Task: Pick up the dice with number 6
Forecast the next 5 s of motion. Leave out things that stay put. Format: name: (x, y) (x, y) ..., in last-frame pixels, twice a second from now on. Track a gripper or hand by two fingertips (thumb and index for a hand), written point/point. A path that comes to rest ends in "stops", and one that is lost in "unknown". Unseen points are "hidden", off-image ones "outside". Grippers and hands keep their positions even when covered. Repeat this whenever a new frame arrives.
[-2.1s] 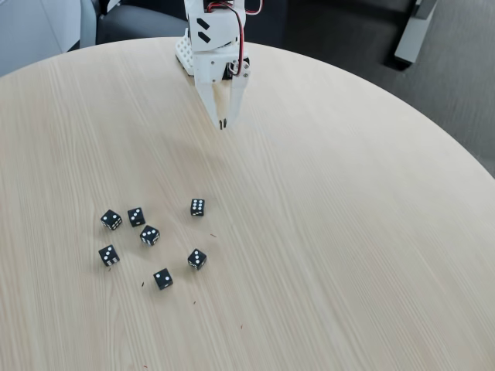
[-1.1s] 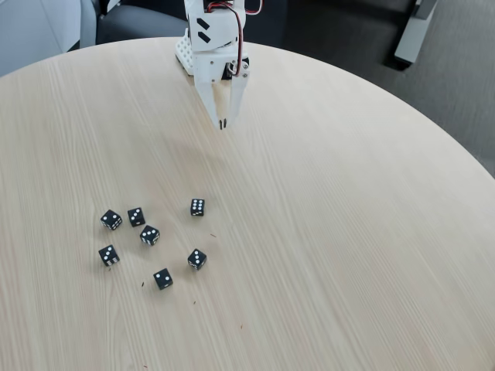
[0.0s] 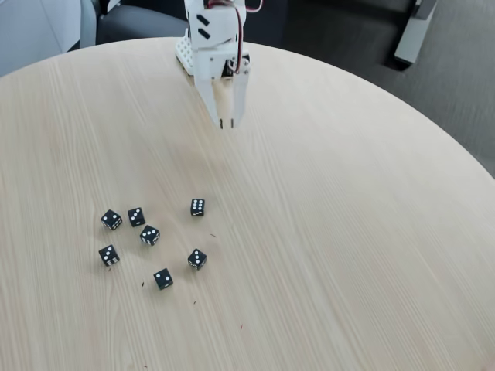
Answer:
white robot gripper: (220, 127)/(233, 127) (222, 127)/(244, 129) (225, 141)/(257, 149) (219, 156)/(255, 169) (208, 174)/(246, 190) (196, 185)/(235, 205) (183, 174)/(220, 197) (181, 192)/(223, 211) (179, 192)/(217, 213) (164, 189)/(197, 213) (162, 189)/(198, 210)
human hand: outside outside outside outside outside (457, 366)/(414, 368) (450, 360)/(410, 365) (438, 347)/(399, 355) (437, 349)/(397, 356) (448, 345)/(408, 355) (453, 369)/(413, 369)

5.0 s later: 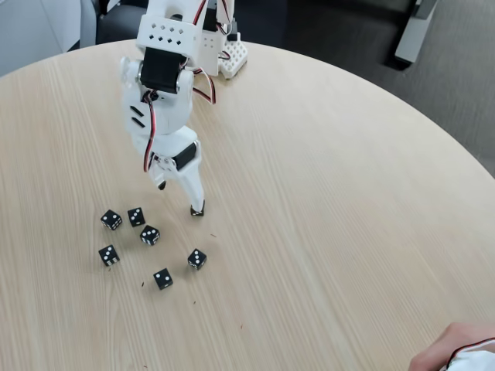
black die showing six: (197, 207) (197, 207) (197, 207) (197, 207) (197, 207) (195, 206) (187, 198) (192, 176) (206, 144) (217, 100) (220, 104)
white robot gripper: (162, 189)/(198, 210) (172, 190)/(208, 212) (182, 191)/(218, 213) (183, 192)/(217, 215) (183, 193)/(214, 216) (183, 193)/(208, 213) (182, 193)/(197, 206) (187, 175)/(202, 183) (198, 146)/(217, 150) (208, 103)/(228, 105) (210, 107)/(230, 107)
human hand: (453, 369)/(413, 369) (446, 369)/(407, 369) (439, 368)/(400, 369) (437, 368)/(399, 369) (436, 368)/(399, 369) (439, 369)/(405, 369) (443, 369)/(413, 369) outside outside outside outside

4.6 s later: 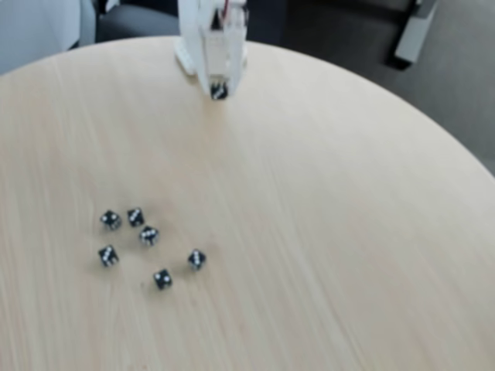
black die showing six: (219, 91) (220, 107) (220, 119) stops
white robot gripper: (210, 94)/(230, 95) (210, 110)/(230, 110) (211, 122)/(230, 122) stops

